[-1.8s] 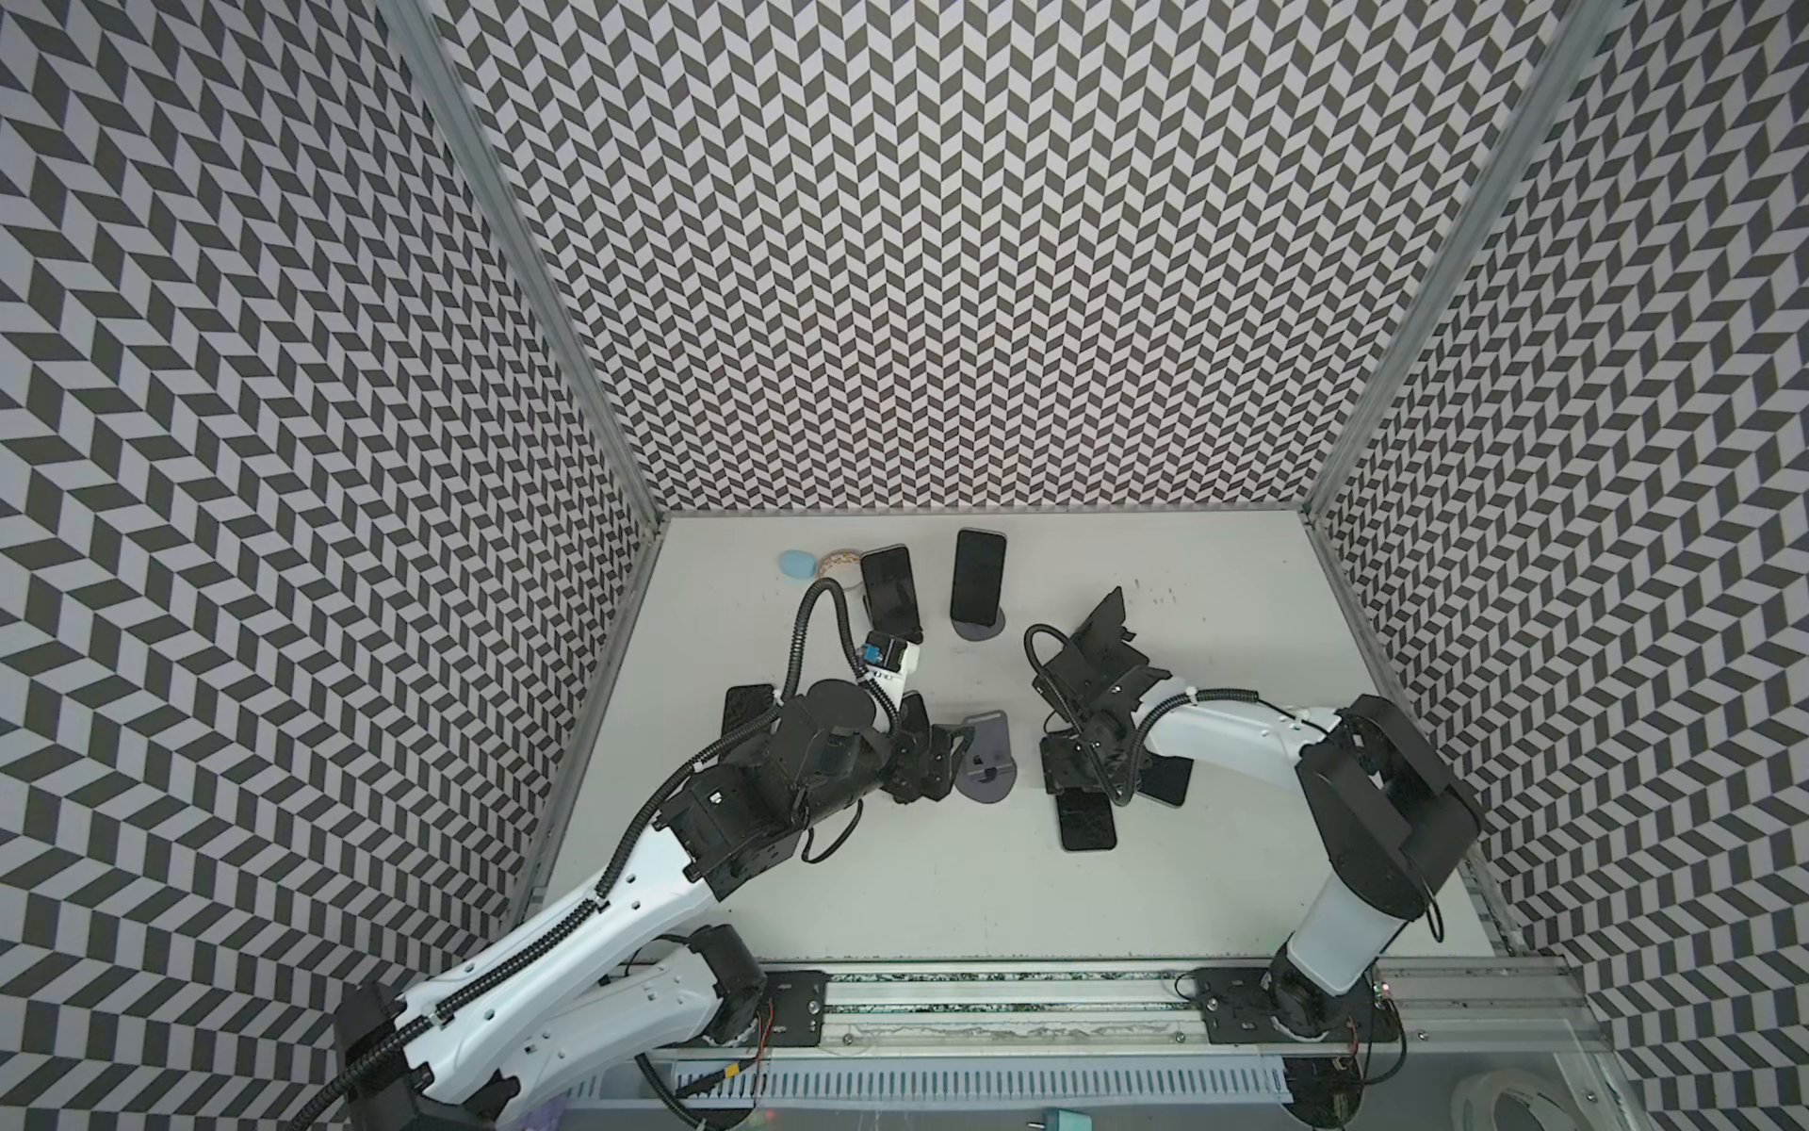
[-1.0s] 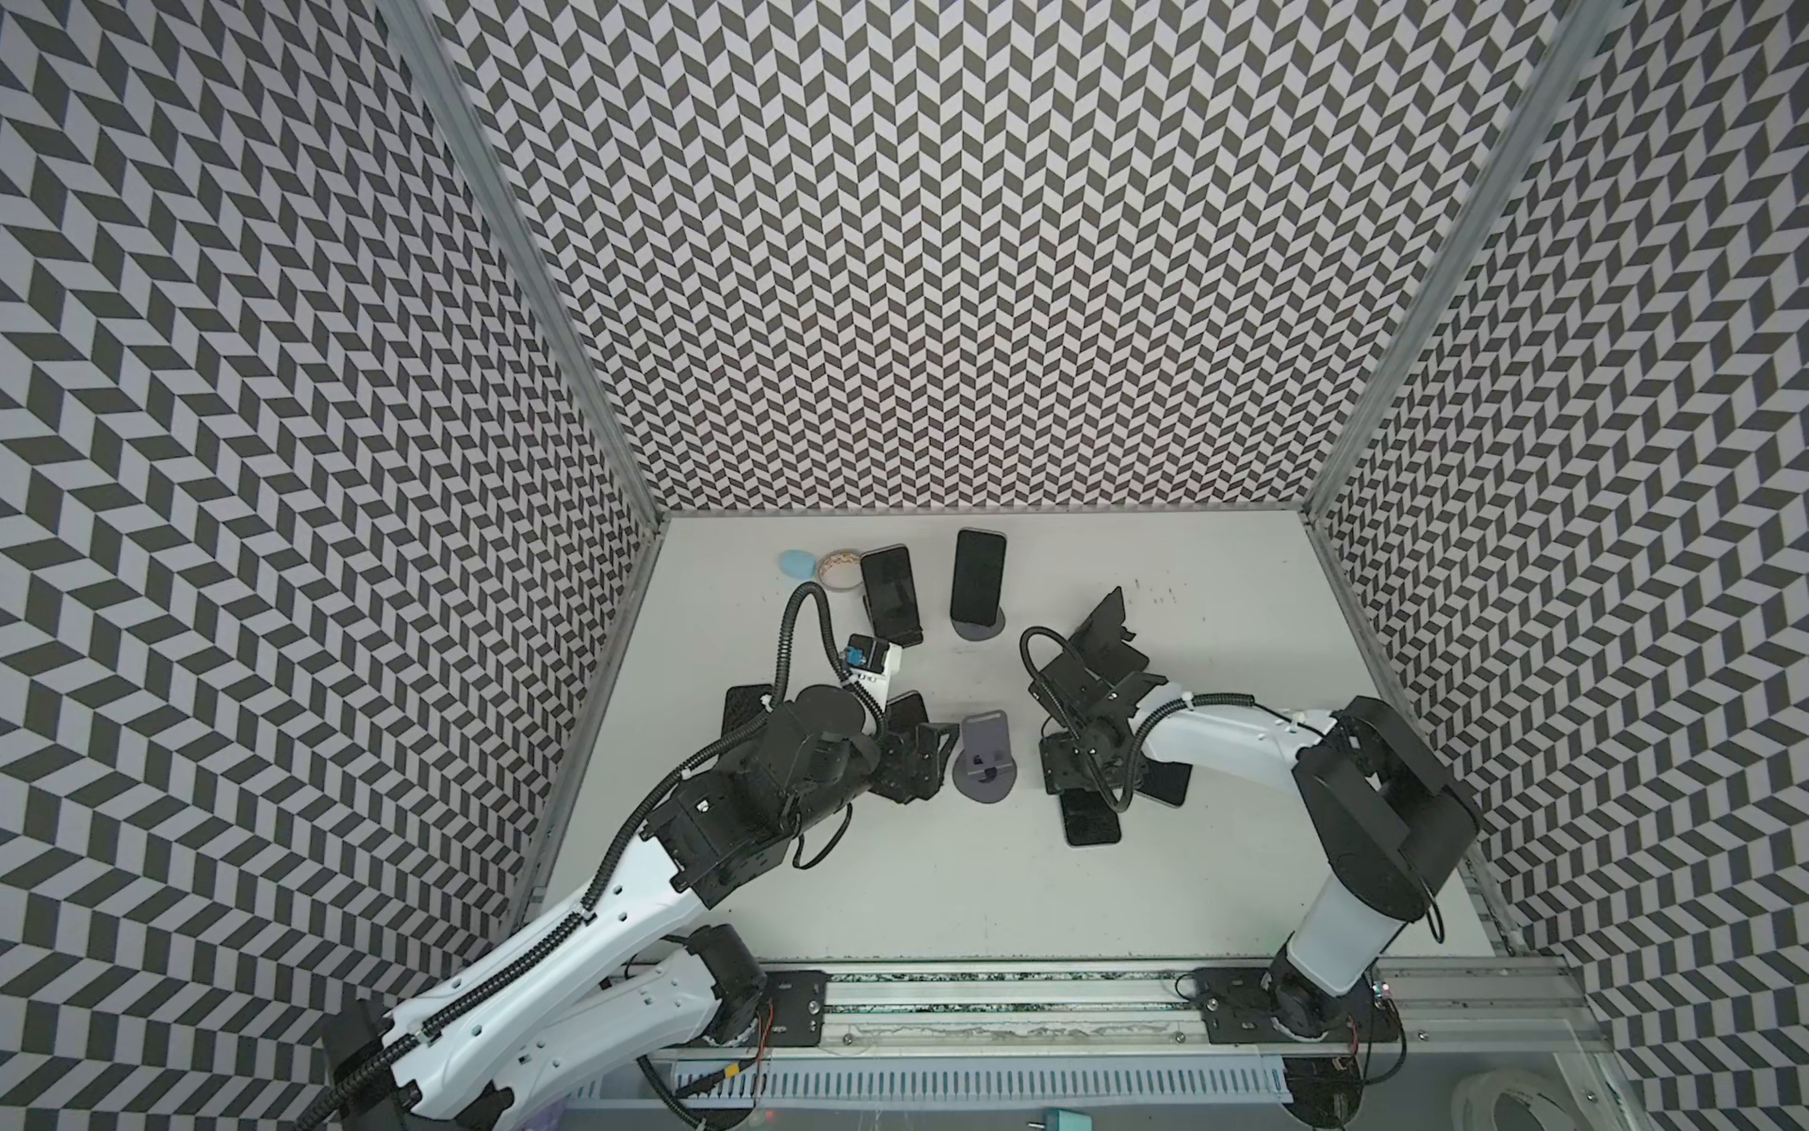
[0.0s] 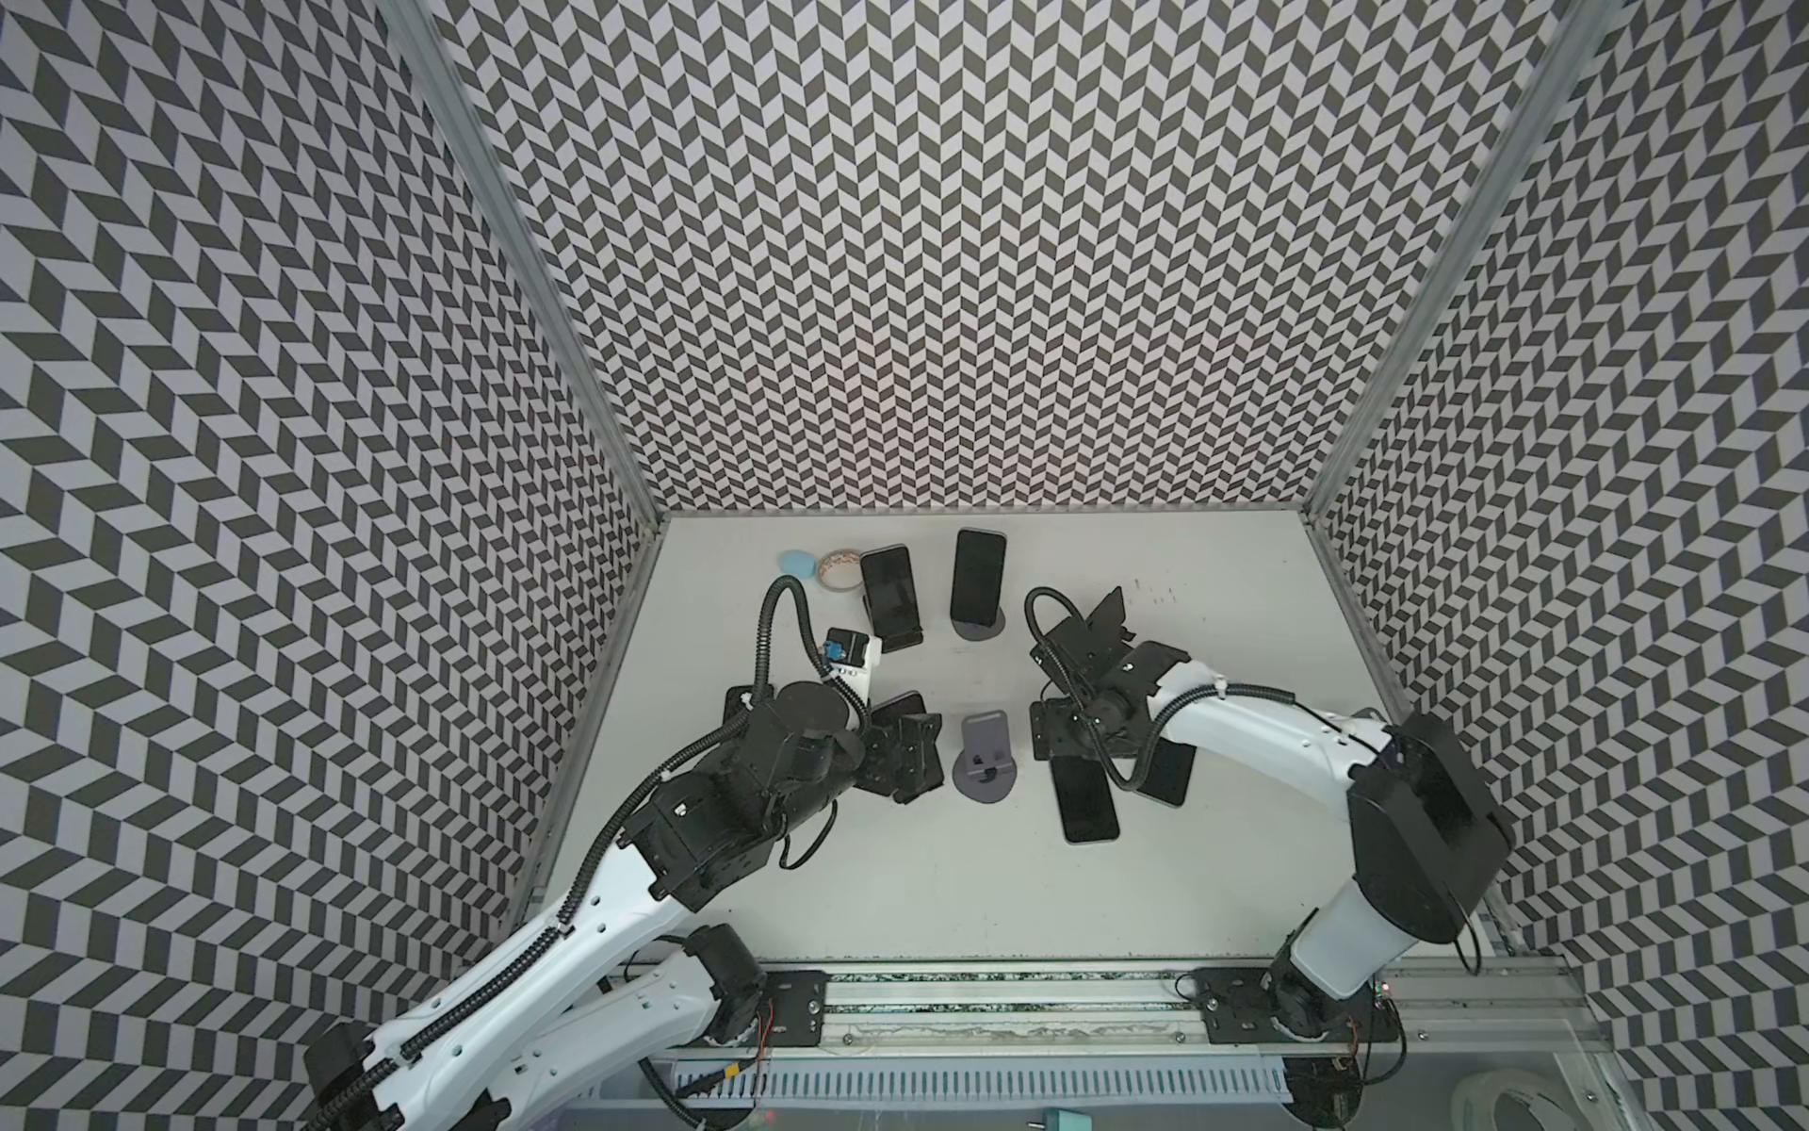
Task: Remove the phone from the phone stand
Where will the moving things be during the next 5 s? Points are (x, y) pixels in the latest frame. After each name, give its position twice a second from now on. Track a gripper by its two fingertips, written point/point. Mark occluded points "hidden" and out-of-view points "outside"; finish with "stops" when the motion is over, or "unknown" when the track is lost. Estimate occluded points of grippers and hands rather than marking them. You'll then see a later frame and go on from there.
left gripper: (941, 724)/(930, 780) (936, 676)/(930, 729) (910, 693)/(938, 746) (893, 704)/(941, 746) (885, 718)/(938, 752) (878, 729)/(936, 755) (876, 733)/(937, 755) (876, 738)/(940, 752) (876, 743)/(943, 746) stops
right gripper: (1037, 752)/(1111, 749) (1085, 713)/(1142, 713) (1091, 704)/(1122, 746) (1074, 693)/(1105, 738) stops

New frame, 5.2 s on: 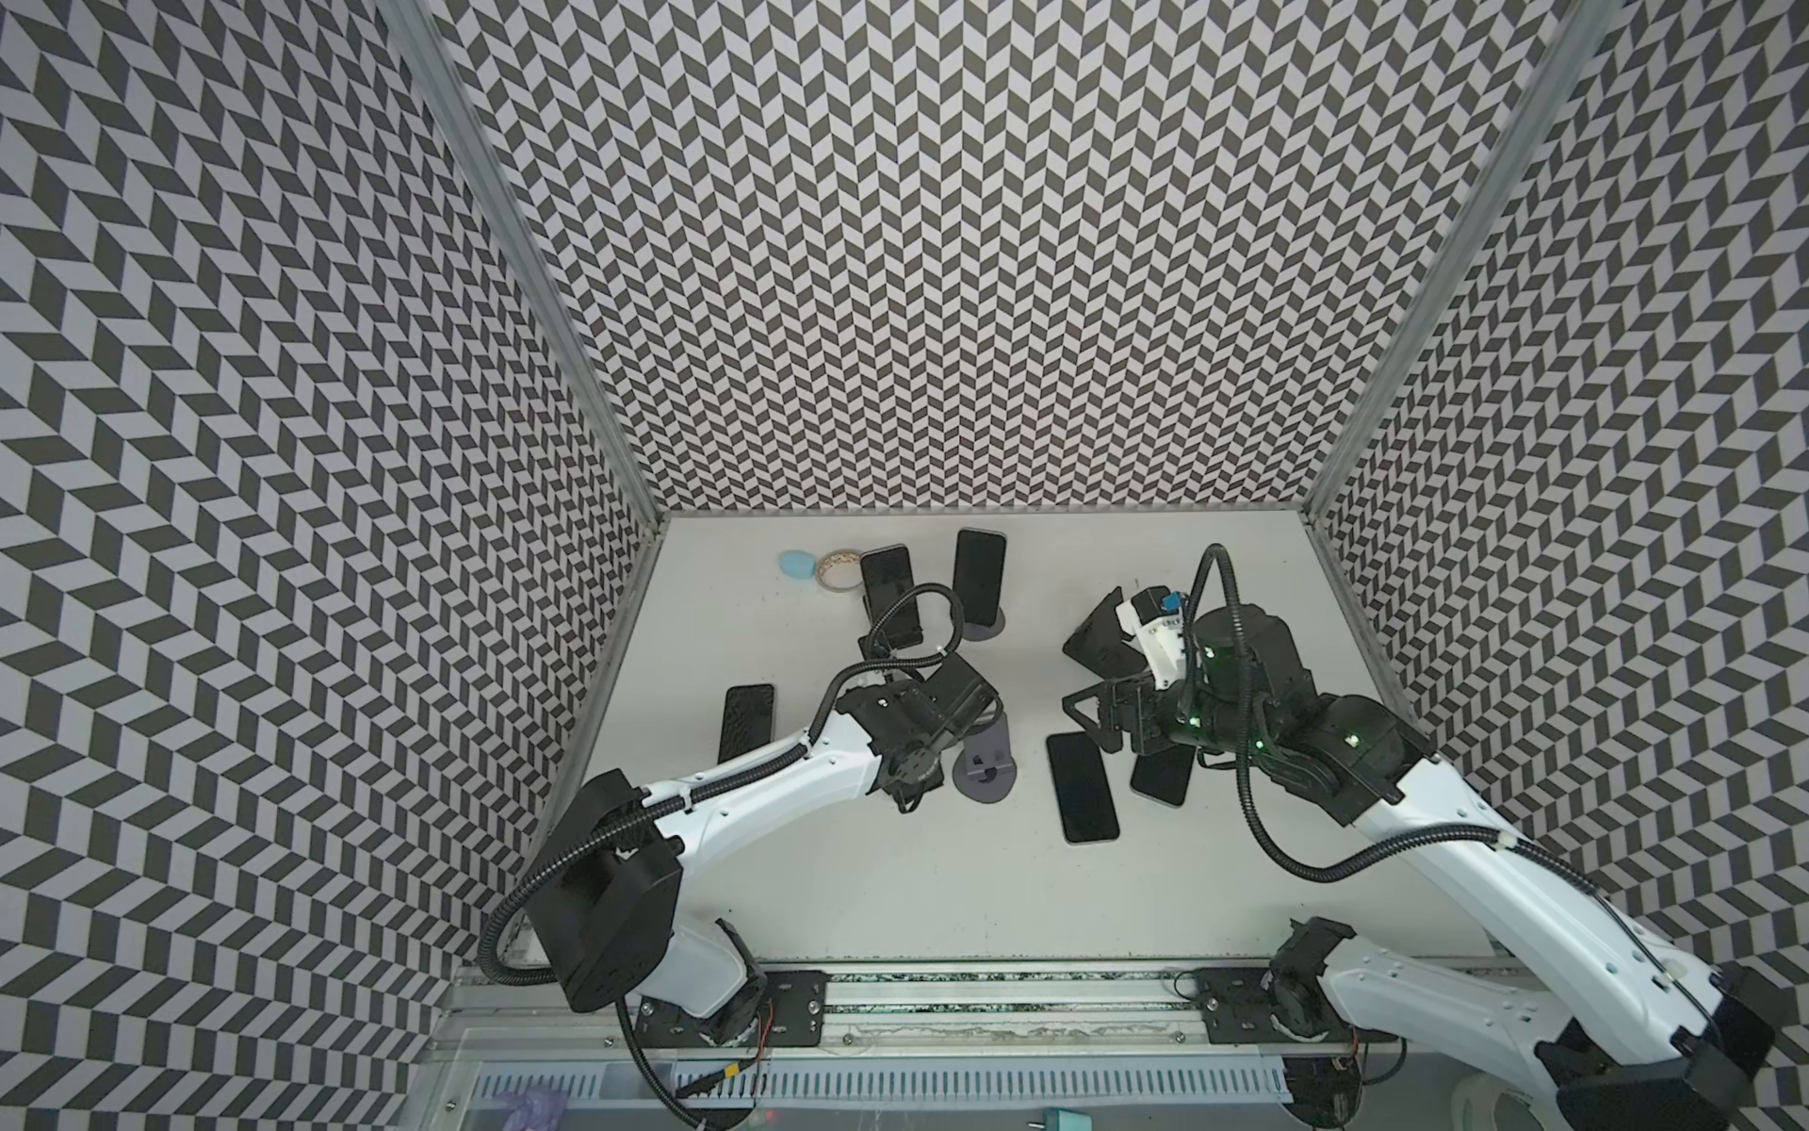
black phone: (907, 746) (907, 746) (907, 746) (907, 746) (905, 746) (902, 744) (899, 741) (894, 736) (890, 730) (882, 715) (867, 688)
left gripper: (876, 744)/(944, 735) (879, 744)/(941, 735) (882, 744)/(936, 735) (881, 744)/(935, 735) (879, 744)/(933, 735) (877, 741)/(930, 735) (874, 738)/(927, 733) (869, 731)/(923, 728) (864, 724)/(918, 723) (856, 709)/(910, 711) (842, 680)/(896, 685)

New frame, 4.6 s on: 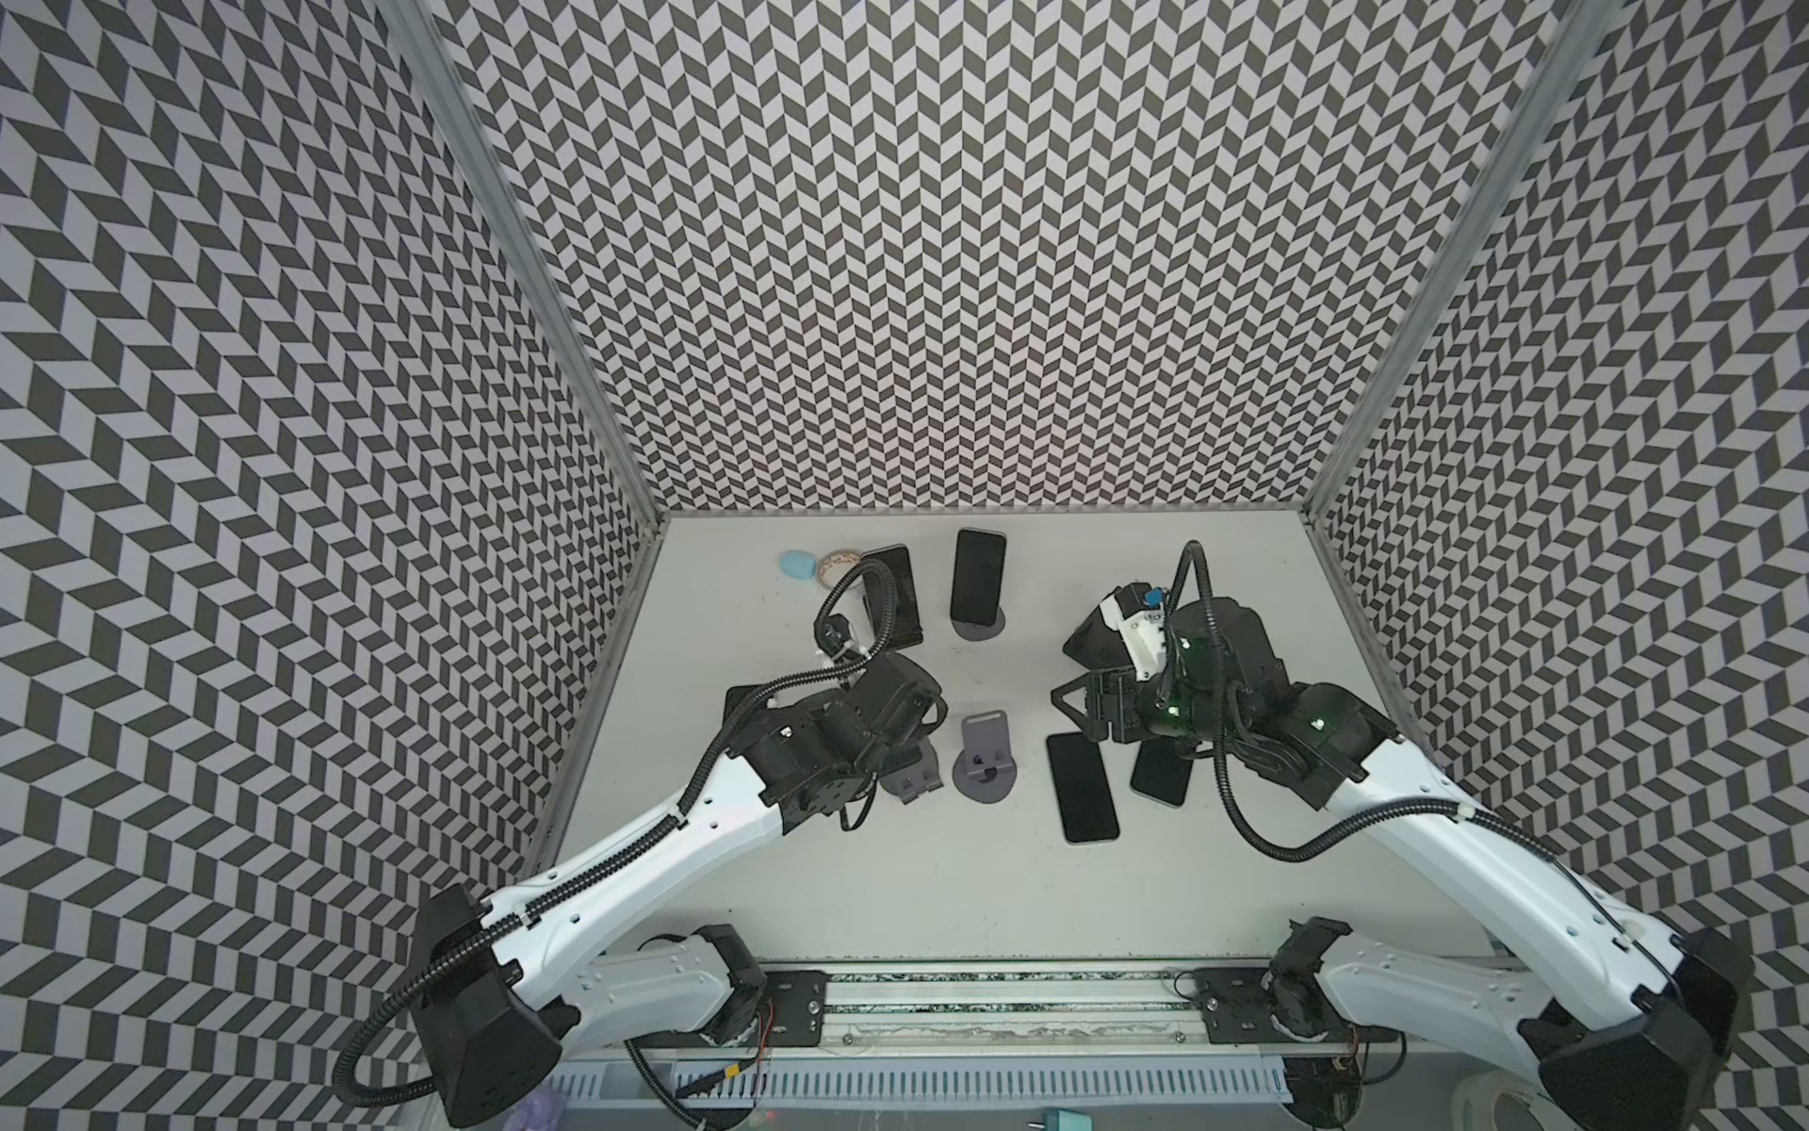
black phone: (879, 710) (864, 682) (840, 656) (808, 634) (800, 648) (803, 663) (809, 688) (812, 708) (817, 719) stops
left gripper: (854, 704)/(907, 707) (839, 675)/(893, 679) (815, 648)/(870, 653) (782, 628)/(839, 631) (775, 640)/(831, 643) (778, 654)/(837, 657) (783, 674)/(843, 680) (789, 688)/(848, 696) (795, 696)/(851, 705) stops

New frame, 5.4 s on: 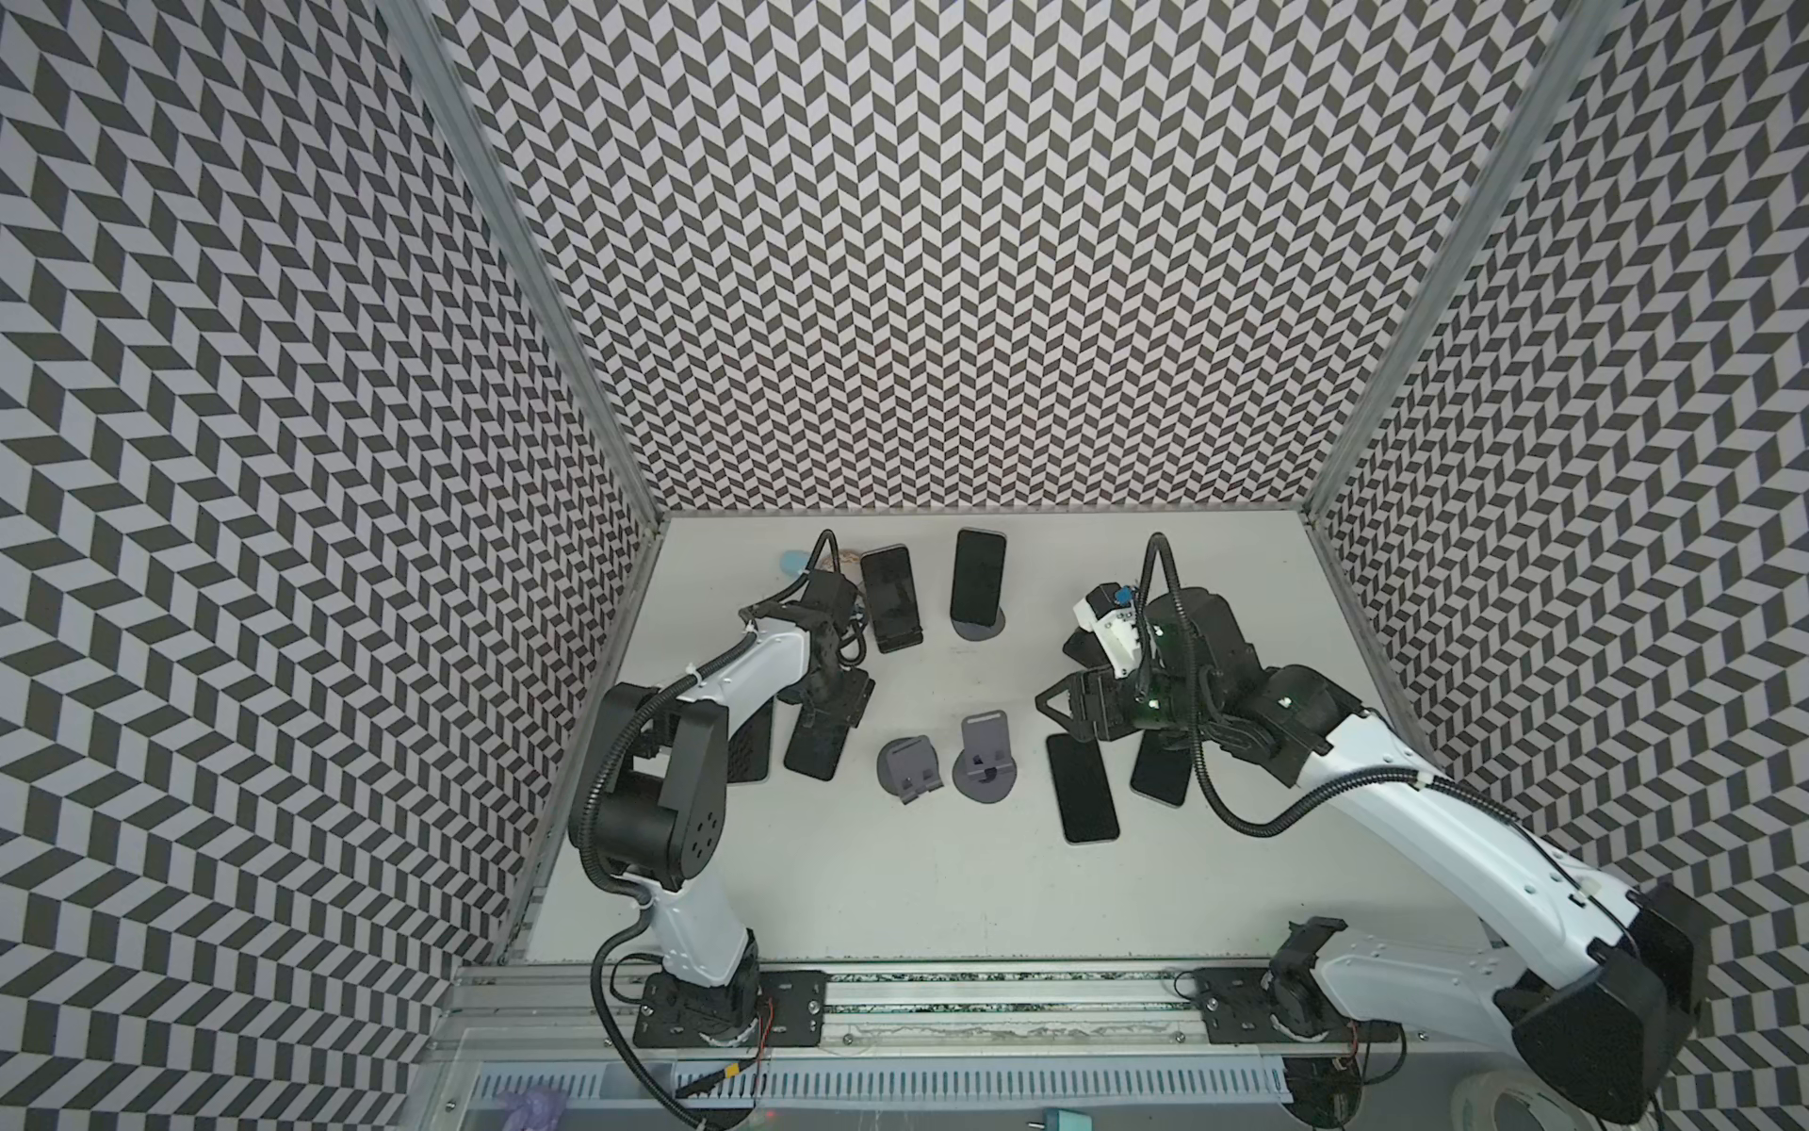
left gripper: (806, 704)/(859, 715) (808, 710)/(862, 724) (816, 700)/(869, 714) (817, 698)/(871, 713) (817, 698)/(873, 713) (806, 703)/(867, 715) (802, 704)/(865, 715) (800, 704)/(865, 715) (796, 698)/(861, 707) (797, 680)/(862, 689) (839, 663)/(852, 701)
right gripper: (1037, 696)/(1080, 738) (1035, 696)/(1080, 738) (1046, 688)/(1089, 733) (1055, 683)/(1098, 730) (1050, 668)/(1093, 714) (1049, 664)/(1091, 710) (1050, 664)/(1092, 711) (1052, 664)/(1094, 713) (1047, 648)/(1090, 696) (1041, 624)/(1083, 675) (1026, 598)/(1061, 647)

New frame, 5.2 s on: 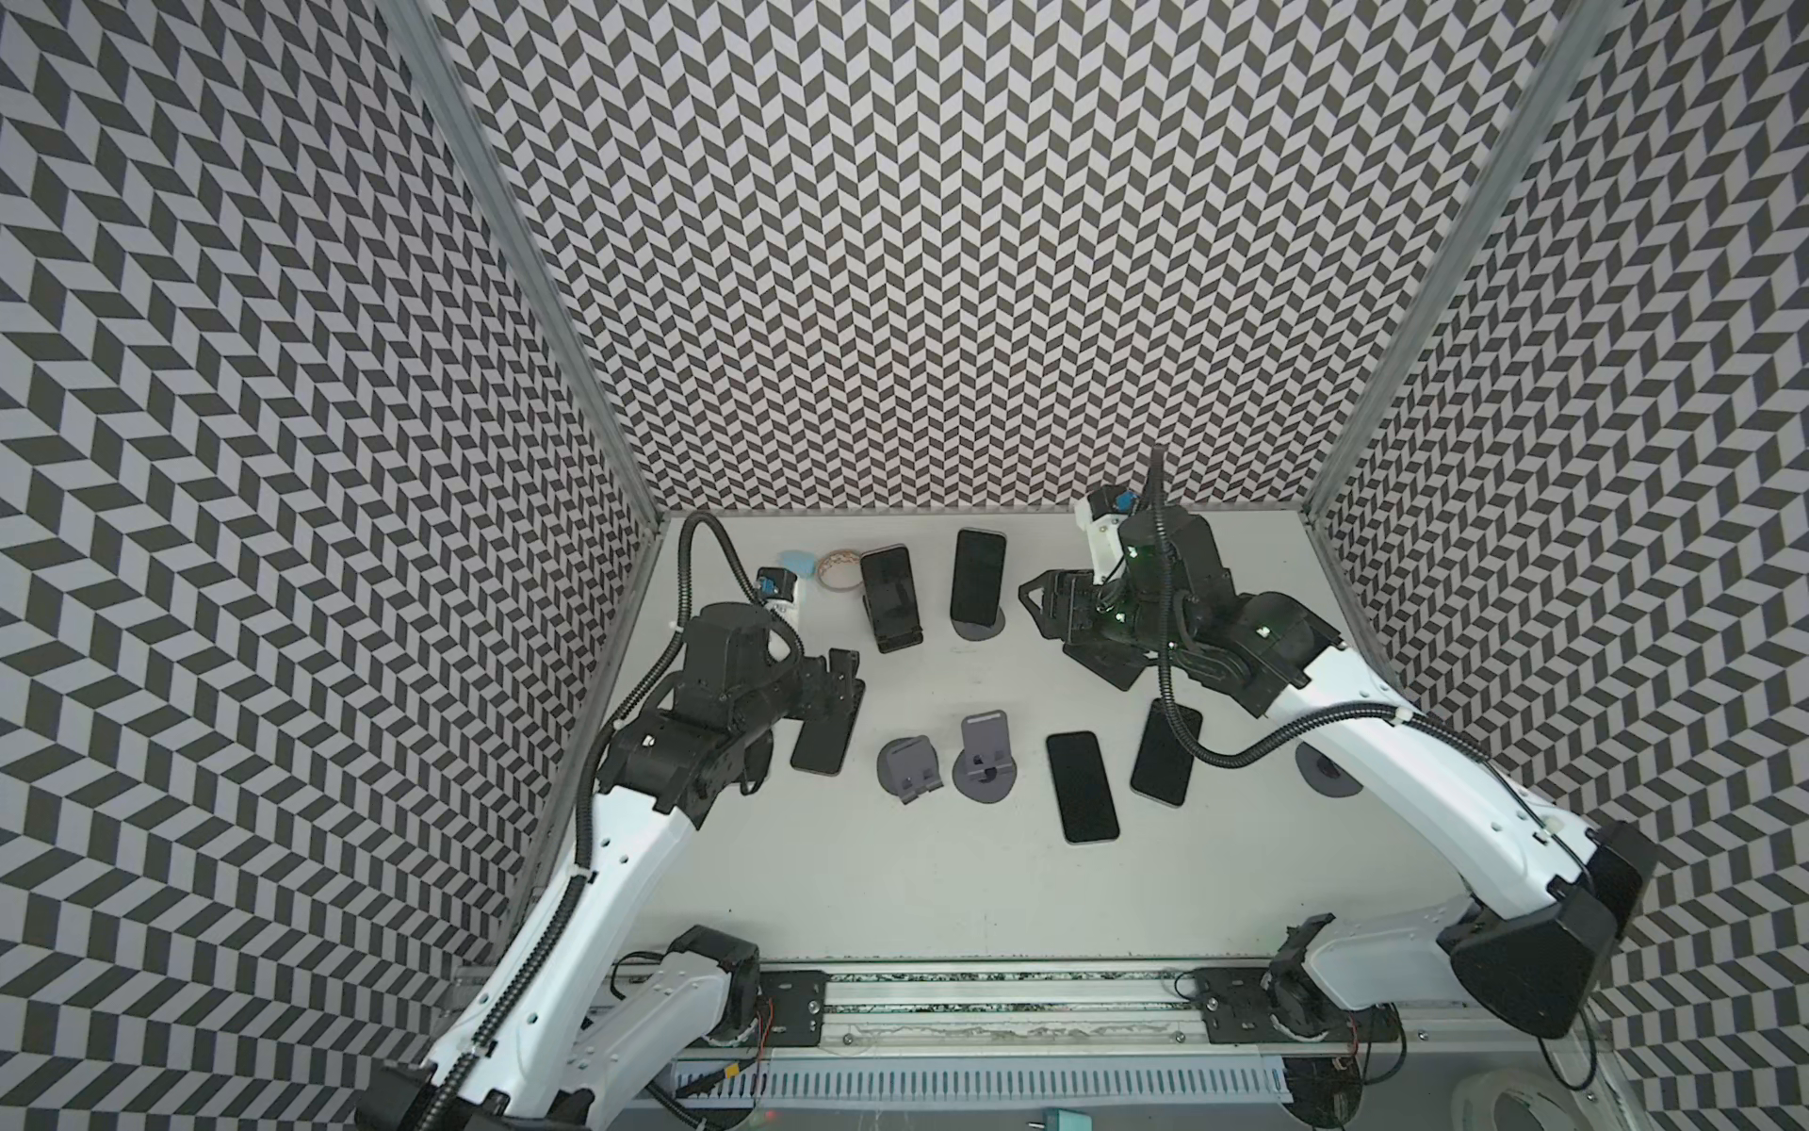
left gripper: (856, 656)/(848, 707) (871, 681)/(855, 741) (876, 687)/(856, 751) (888, 702)/(865, 767) (901, 726)/(874, 788) (910, 744)/(876, 807) stops
right gripper: (1020, 588)/(1052, 636) (961, 577)/(986, 627) (924, 572)/(944, 620) (933, 562)/(972, 594) (941, 566)/(999, 579) stops

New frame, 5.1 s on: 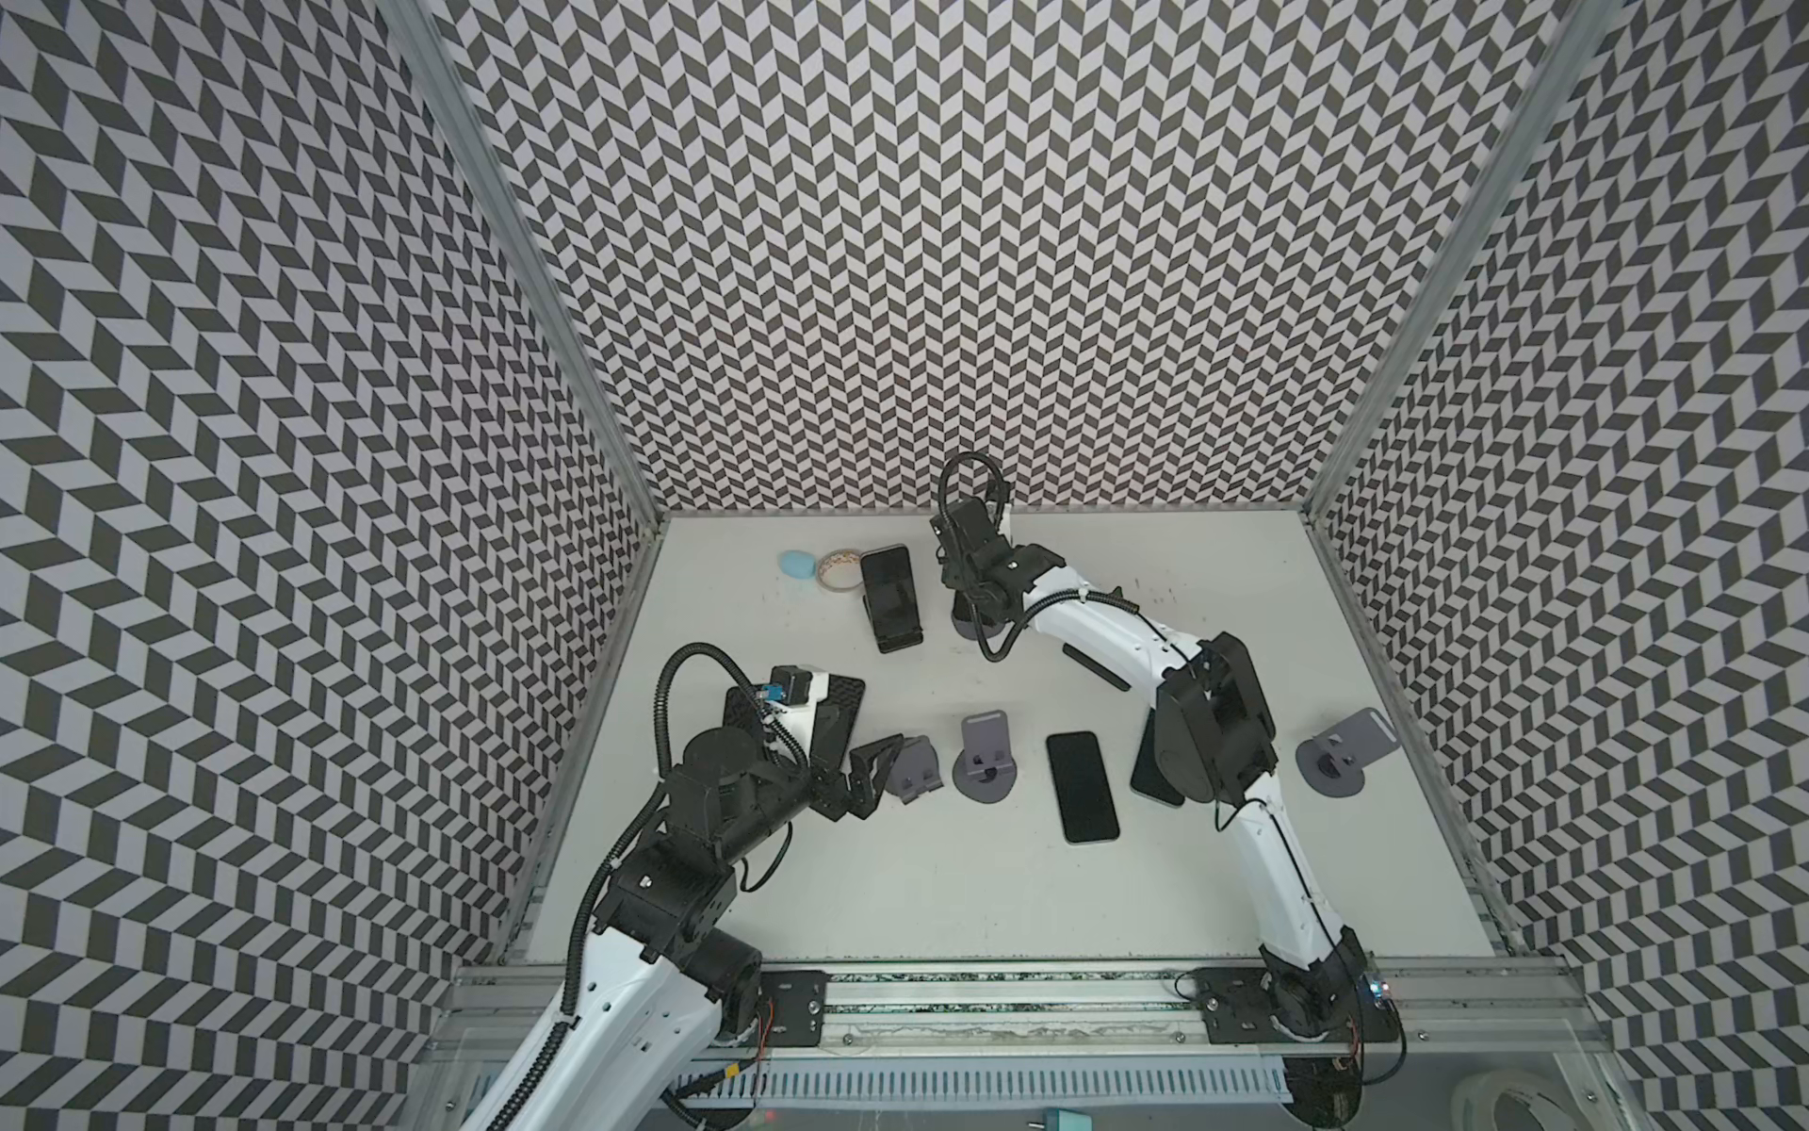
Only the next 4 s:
black phone: (978, 577) (978, 574) (978, 567) (978, 558) (982, 544) (998, 524) (1055, 502) (1152, 497) (1200, 537)
left gripper: (902, 741)/(868, 811) (902, 741)/(868, 811) (902, 740)/(868, 810) (902, 736)/(870, 807) (904, 734)/(875, 800) (912, 701)/(885, 763) (930, 636)/(903, 698) (972, 602)/(942, 664) (1028, 604)/(991, 664)
right gripper: (950, 571)/(1003, 574) (950, 568)/(1003, 571) (950, 562)/(1003, 564) (950, 552)/(1003, 555) (955, 539)/(1009, 541) (972, 519)/(1026, 523) (1030, 497)/(1084, 504) (1127, 490)/(1180, 503) (1176, 529)/(1228, 543)

